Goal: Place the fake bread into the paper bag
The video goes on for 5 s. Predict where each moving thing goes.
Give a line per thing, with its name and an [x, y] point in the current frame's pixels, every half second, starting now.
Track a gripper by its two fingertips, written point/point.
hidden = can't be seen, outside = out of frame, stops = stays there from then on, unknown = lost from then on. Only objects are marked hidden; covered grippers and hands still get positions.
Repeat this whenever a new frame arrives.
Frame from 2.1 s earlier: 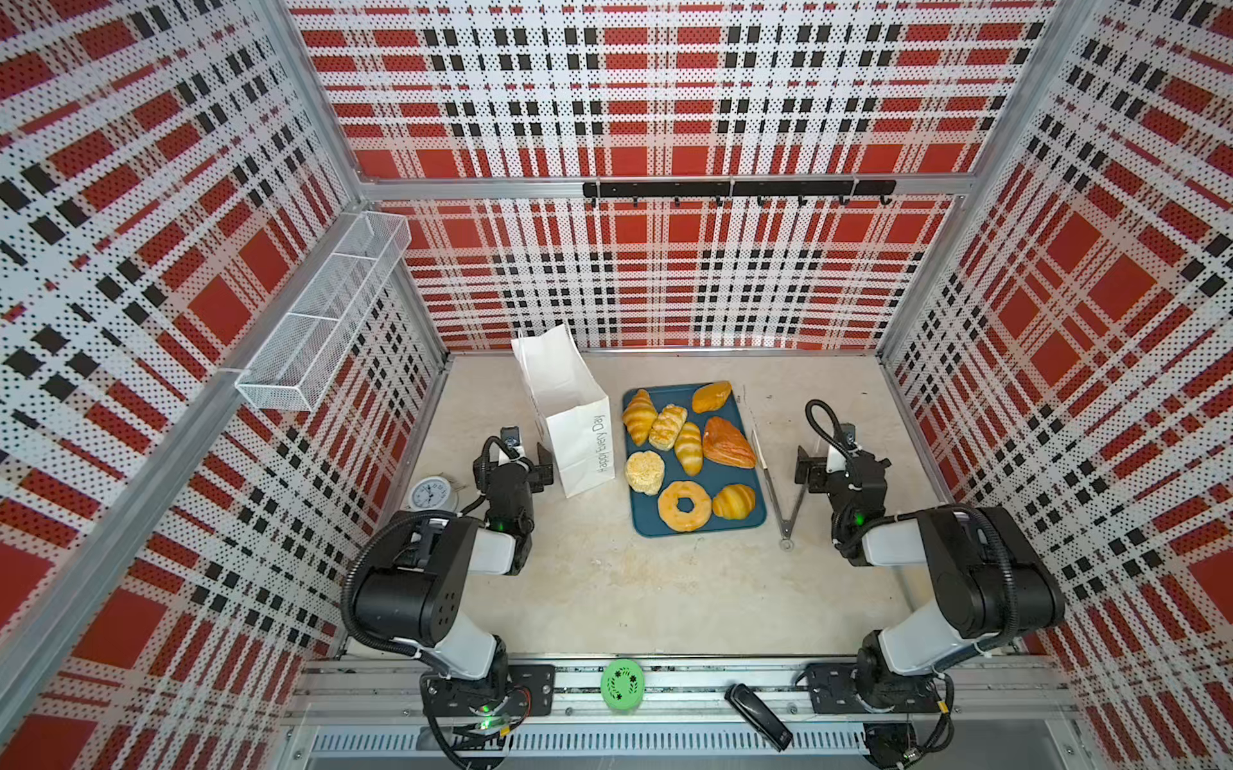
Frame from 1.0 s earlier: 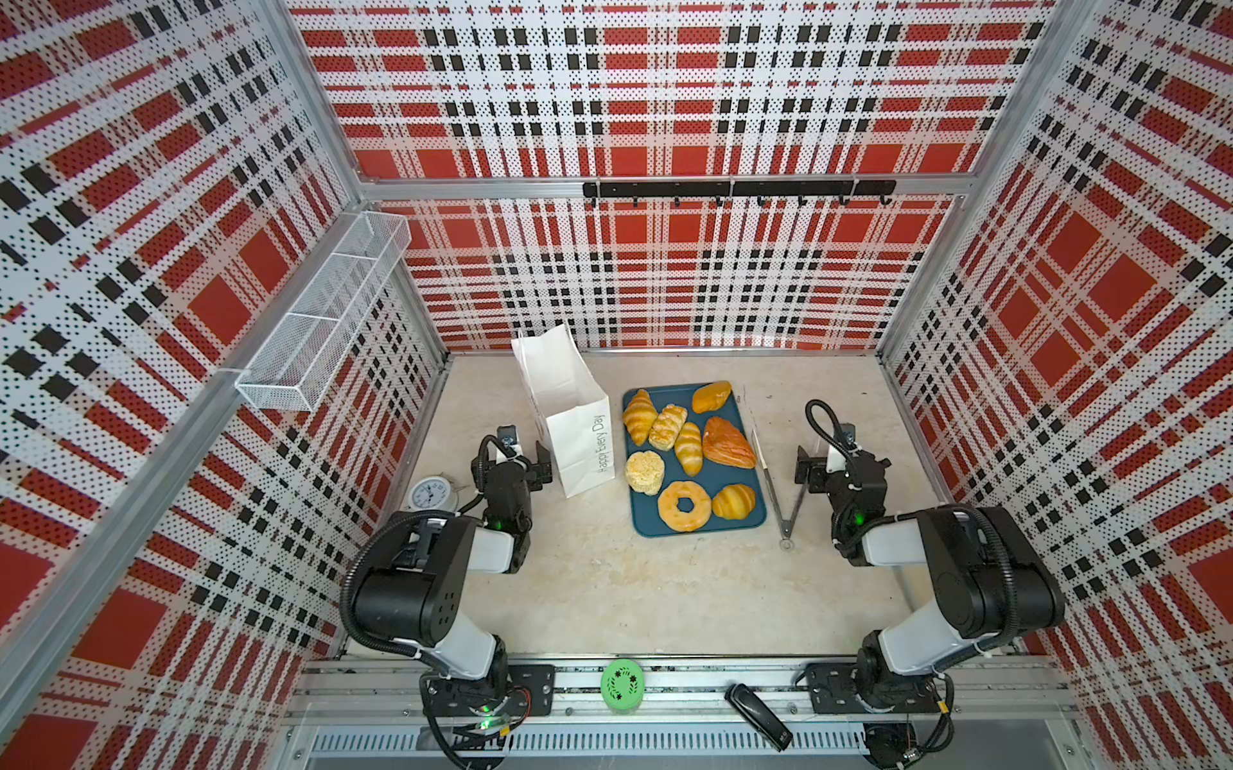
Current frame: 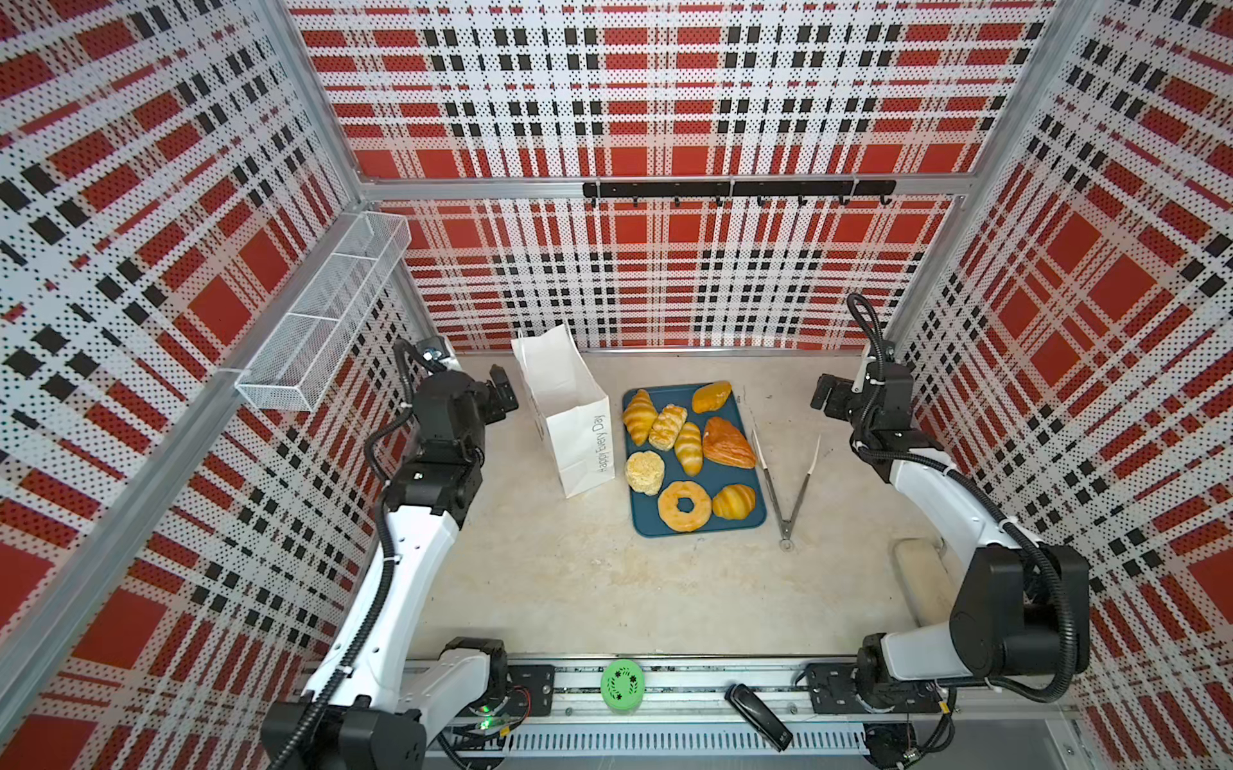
robot's left gripper: [441, 386]/[497, 369] [478, 403]/[528, 389] [512, 411]/[545, 399] [528, 404]/[544, 398] [538, 396]/[539, 396] [540, 388]/[540, 388] [527, 388]/[546, 382] [500, 393]/[551, 379] [511, 385]/[566, 374] [504, 378]/[562, 368] [508, 372]/[567, 365]
robot's right gripper: [823, 381]/[870, 393] [827, 411]/[874, 427] [832, 429]/[878, 447] [839, 436]/[886, 454] [831, 443]/[875, 462] [824, 450]/[867, 467] [822, 462]/[861, 479] [812, 479]/[846, 494] [798, 492]/[823, 504] [797, 503]/[806, 507] [804, 489]/[807, 490]

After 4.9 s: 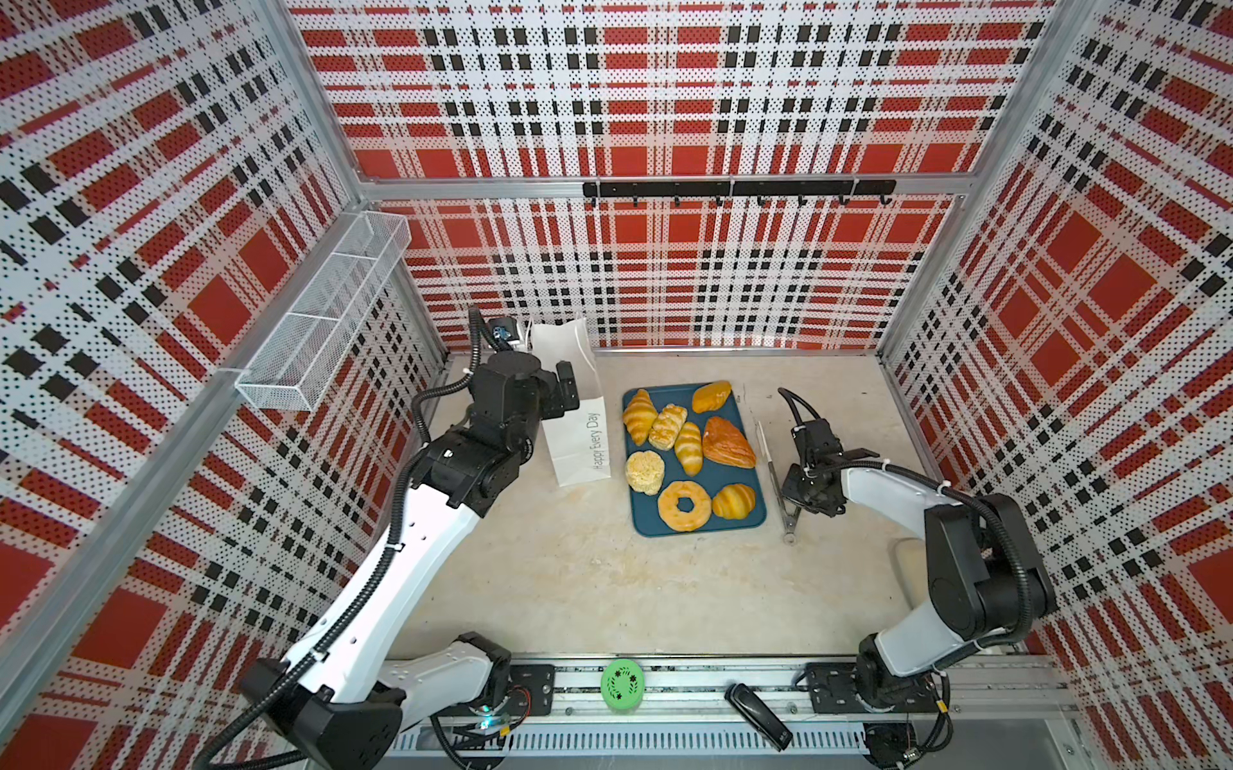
metal tongs with white tips: [782, 472] [773, 440] [764, 407] [755, 375] [746, 375] [736, 375] [732, 370] [730, 370] [730, 372] [732, 370] [736, 358]
robot's left gripper: [505, 374]/[563, 366] [539, 344]/[600, 347] [635, 332]/[685, 349] [709, 357]/[740, 372] [735, 346]/[755, 359] [738, 350]/[752, 359] [741, 356]/[749, 362] [740, 357]/[745, 360] [739, 359]/[740, 360] [740, 356]/[741, 357] [744, 342]/[745, 343]
robot's right gripper: [800, 496]/[804, 498] [810, 457]/[813, 458] [774, 416]/[777, 417] [751, 397]/[752, 399] [738, 395]/[739, 397] [728, 400]/[728, 401] [720, 391]/[720, 393] [719, 393]/[719, 394] [719, 396]/[719, 398] [730, 391]/[735, 400] [752, 385]/[762, 394]

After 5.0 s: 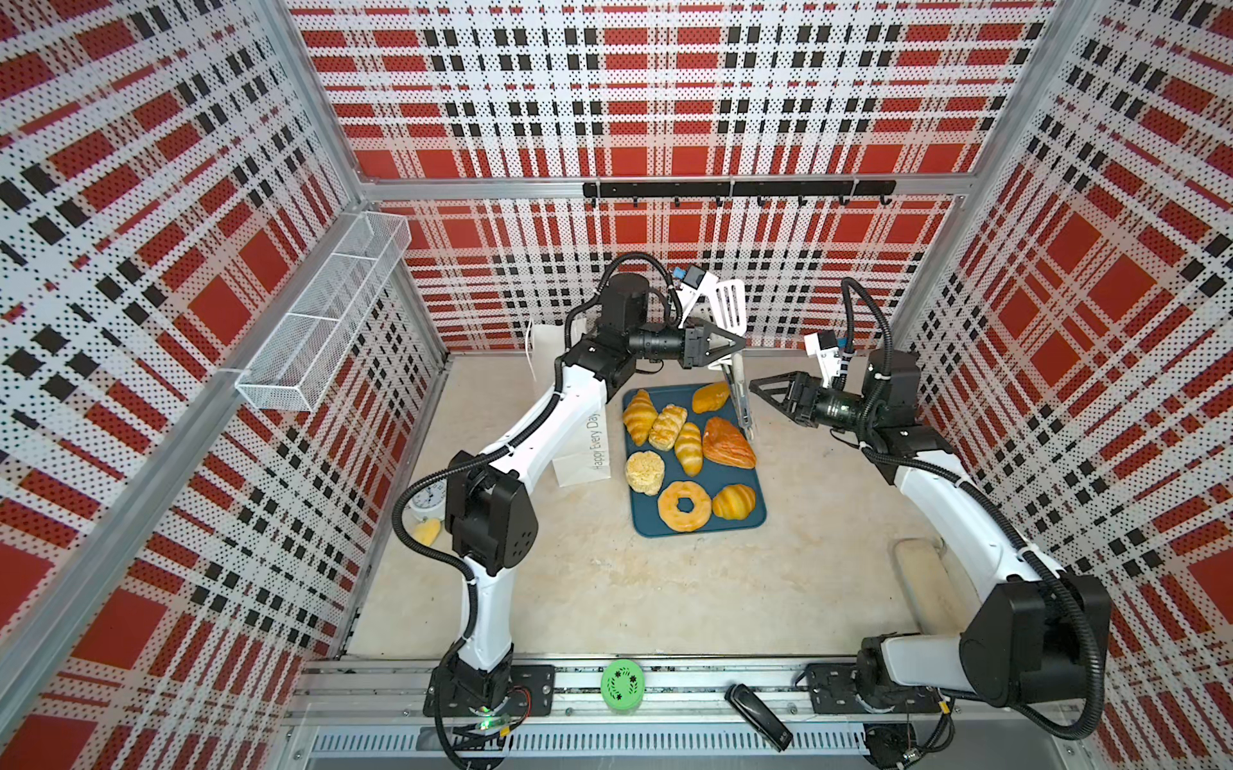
metal tongs with white tips: [736, 358] [744, 357] [751, 356] [751, 346] [753, 345] [757, 343] [759, 350] [765, 358] [766, 355] stops
robot's left gripper: [744, 342]/[745, 343] [752, 335]/[753, 336] [758, 342]/[759, 343] [758, 331]/[759, 332] [761, 330]/[761, 331] [765, 329]/[765, 330] [764, 335]/[765, 336] [768, 343]/[768, 344] [770, 343]/[770, 344] [773, 336]/[773, 336] [776, 334]/[776, 335]
robot's right gripper: [752, 385]/[762, 394] [747, 382]/[757, 391] [731, 378]/[740, 386] [730, 368]/[736, 374] [731, 362]/[737, 368] [732, 359]/[739, 363] [740, 366]/[746, 369] [747, 375]/[753, 379] [751, 375]/[759, 381] [755, 365]/[763, 372] [756, 358]/[764, 365]

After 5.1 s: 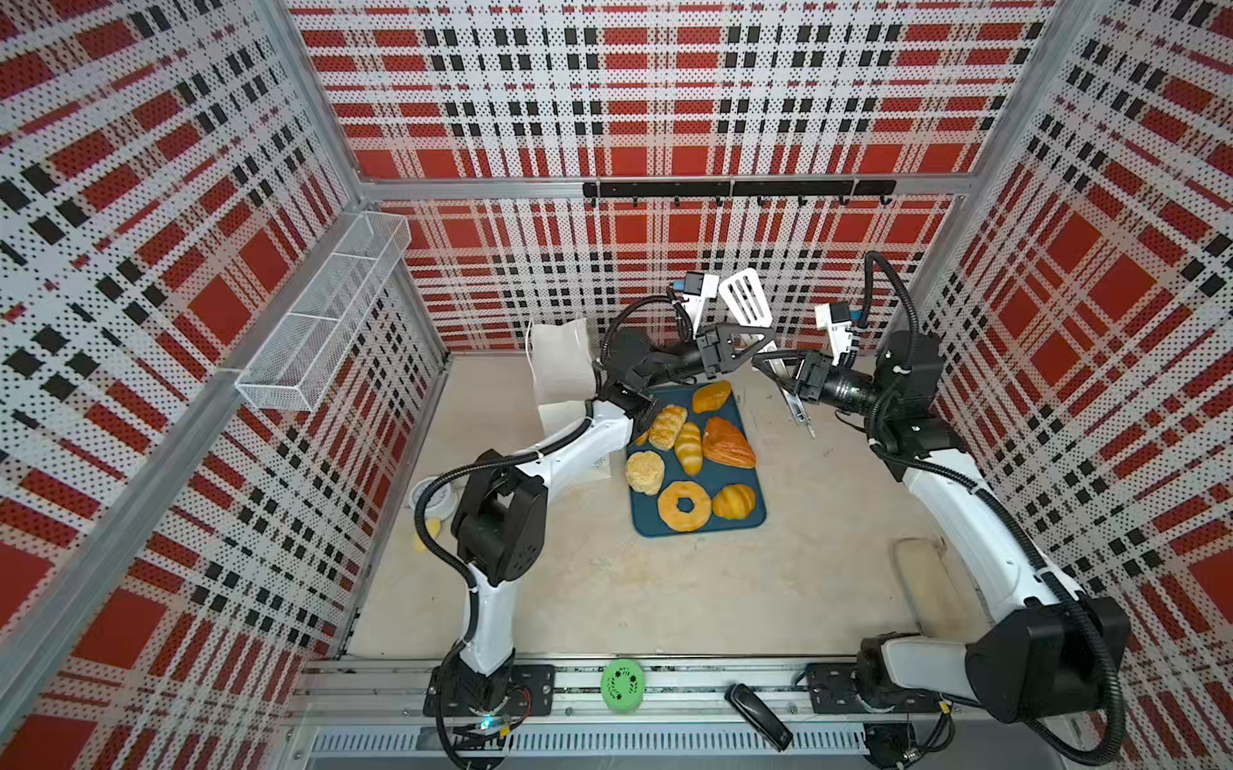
metal tongs with white tips: [771, 348] [772, 356] [782, 370] [796, 406] [791, 461] [772, 497] [759, 509] [748, 512] [747, 504] [759, 496] [761, 480]
round striped bread roll: [734, 502] [734, 502] [734, 502] [734, 502] [734, 502] [734, 502] [734, 502] [732, 501] [729, 497] [732, 489] [727, 464]
robot's left gripper: [776, 334]/[776, 335] [776, 335]/[776, 336] [765, 342]/[767, 345] [734, 340]/[742, 345] [722, 358]/[741, 365] [701, 379]/[732, 394] [675, 397]/[715, 418] [660, 416]/[705, 442] [639, 418]/[686, 444] [622, 413]/[672, 437] [605, 407]/[657, 428]
robot's right gripper: [756, 357]/[763, 364] [756, 359]/[762, 364] [766, 372]/[776, 380] [780, 412]/[800, 423] [772, 478]/[801, 483] [761, 531]/[793, 534] [752, 541]/[781, 546] [740, 528]/[768, 533] [743, 515]/[759, 516] [752, 509]/[766, 509] [754, 494]/[768, 495]

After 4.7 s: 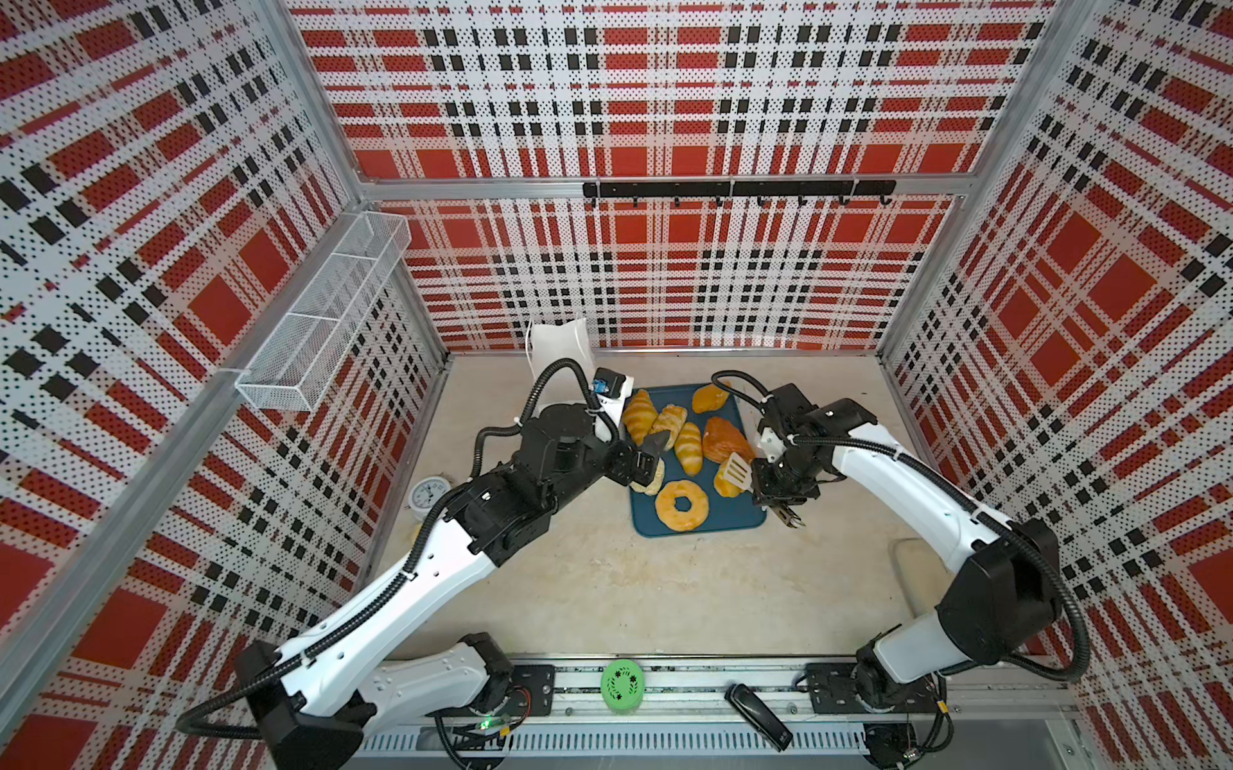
metal tongs with white tips: [761, 491] [761, 474] [754, 437] [733, 406] [704, 376] [676, 347] [651, 346] [631, 366] [623, 383] stops
round striped bread roll: [732, 479] [724, 454] [708, 411] [683, 375] [653, 342] [623, 309] [591, 307] [566, 330] [561, 354] [571, 360] hidden
robot's left gripper: [614, 410]/[665, 433] [596, 401]/[649, 420] [574, 375]/[630, 389] [531, 364]/[590, 368] [483, 383]/[538, 368] [505, 406]/[551, 384] [498, 430]/[539, 402] [501, 430]/[541, 400] [510, 431]/[551, 402] [523, 429]/[563, 402] [519, 427]/[560, 400]
robot's right gripper: [755, 502]/[768, 503] [752, 486]/[766, 487] [743, 457]/[756, 457] [720, 399]/[732, 398] [694, 365]/[703, 363] [666, 353]/[675, 349] [635, 363]/[645, 356] [622, 380]/[633, 369] [622, 394]/[632, 381] [621, 395]/[634, 376] [621, 399]/[639, 373]

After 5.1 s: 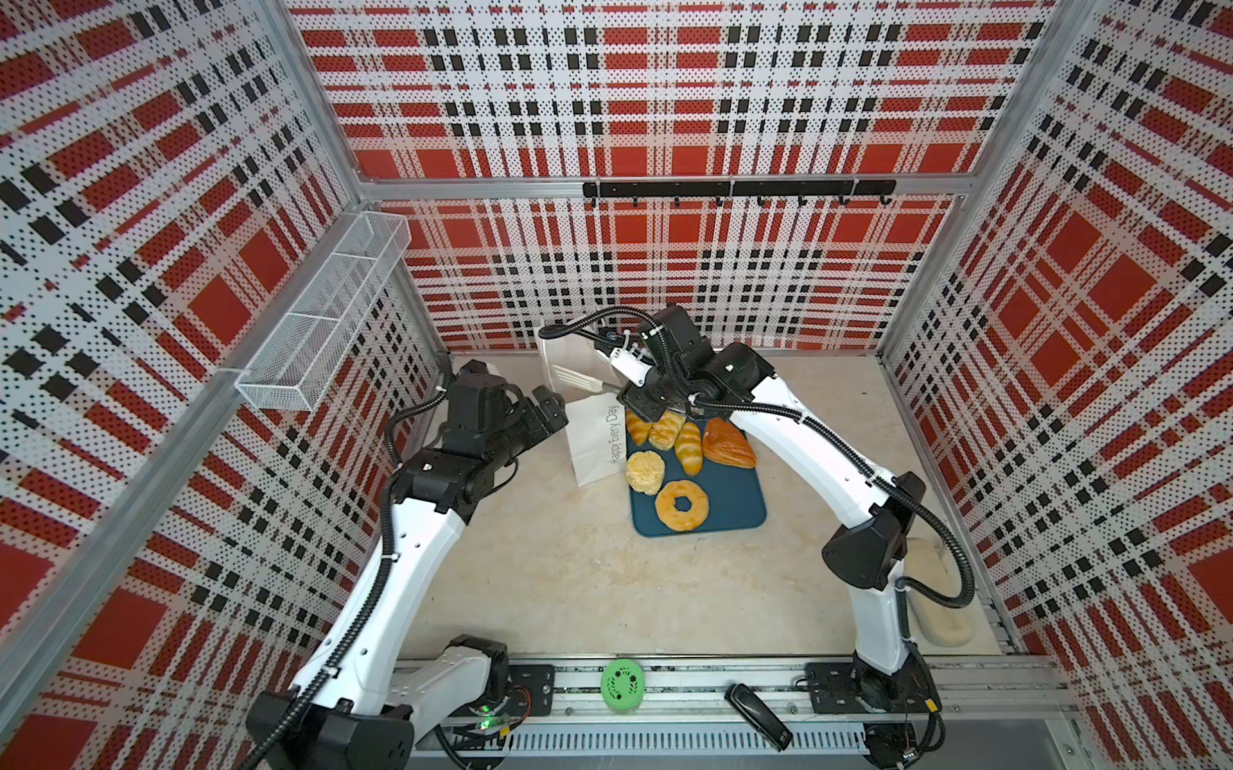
metal tongs with white tips: [620, 389] [620, 393] [666, 425] [710, 459] [743, 492] [741, 503] stops
robot's left gripper: [519, 427]/[561, 400] [519, 443]/[569, 421] [536, 476]/[591, 463] [553, 506]/[608, 498] [570, 527]/[625, 524] [596, 539]/[648, 547] [608, 542]/[658, 552] [607, 539]/[658, 548] [606, 535]/[657, 543] [600, 526]/[652, 532] [599, 516]/[650, 522]
robot's right gripper: [621, 400]/[638, 374] [621, 403]/[639, 376] [666, 429]/[688, 402] [712, 478]/[736, 457] [736, 510]/[759, 496] [737, 522]/[756, 513] [732, 522]/[751, 512] [727, 518]/[746, 509] stops

